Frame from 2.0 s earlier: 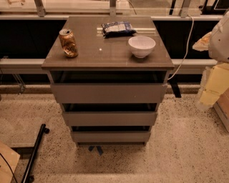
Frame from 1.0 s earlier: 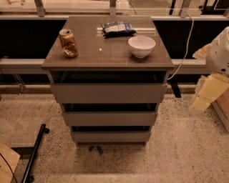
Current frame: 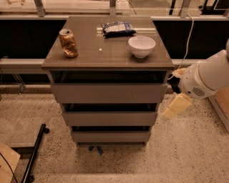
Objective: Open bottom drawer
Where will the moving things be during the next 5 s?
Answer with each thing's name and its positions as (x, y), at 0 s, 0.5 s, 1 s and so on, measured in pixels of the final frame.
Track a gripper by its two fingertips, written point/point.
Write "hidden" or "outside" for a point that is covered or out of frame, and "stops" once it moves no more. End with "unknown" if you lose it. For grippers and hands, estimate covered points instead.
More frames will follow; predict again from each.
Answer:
robot gripper with yellow fingers: (163, 118)/(172, 73) (158, 127)/(166, 84) (156, 137)/(163, 94) (152, 135)/(161, 95) (148, 139)/(159, 102) (143, 137)/(155, 103) (142, 134)/(153, 102) (141, 139)/(153, 109) (141, 145)/(153, 117) (140, 149)/(152, 122) (137, 149)/(150, 124)

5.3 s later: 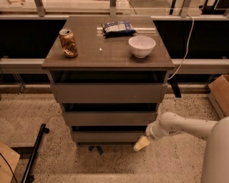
robot gripper with yellow fingers: (135, 149)/(148, 125) (134, 150)/(147, 126) (132, 150)/(146, 127) (130, 149)/(145, 128) (129, 148)/(143, 128) (127, 146)/(140, 128) (126, 144)/(138, 127) (126, 144)/(138, 128) (126, 144)/(138, 128) (126, 144)/(138, 128) (126, 142)/(136, 129)

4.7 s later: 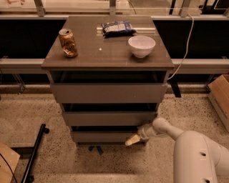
gray bottom drawer: (110, 135) (110, 135) (110, 135) (110, 135) (110, 135) (110, 135) (110, 136) (110, 137) (110, 138) stops
robot gripper with yellow fingers: (126, 144)/(138, 128) (126, 142)/(136, 128) (125, 143)/(137, 128) (125, 143)/(138, 128) (127, 142)/(140, 129) (126, 141)/(137, 130) (128, 139)/(135, 130) (128, 140)/(135, 132) (128, 141)/(134, 133) (128, 143)/(134, 135) (128, 144)/(134, 137)

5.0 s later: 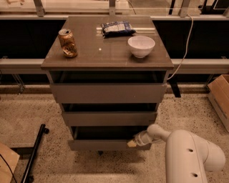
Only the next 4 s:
gray bottom drawer: (110, 139) (110, 141) (110, 142) (110, 144) (111, 147) (110, 147) (110, 148) (110, 149) (110, 152)
robot gripper with yellow fingers: (128, 144)/(134, 137) (126, 149)/(135, 138) (124, 154)/(136, 140) (128, 157)/(136, 146) (130, 159)/(136, 150) (129, 162)/(137, 150) (127, 164)/(137, 150) (128, 173)/(137, 153) (132, 175)/(138, 159)

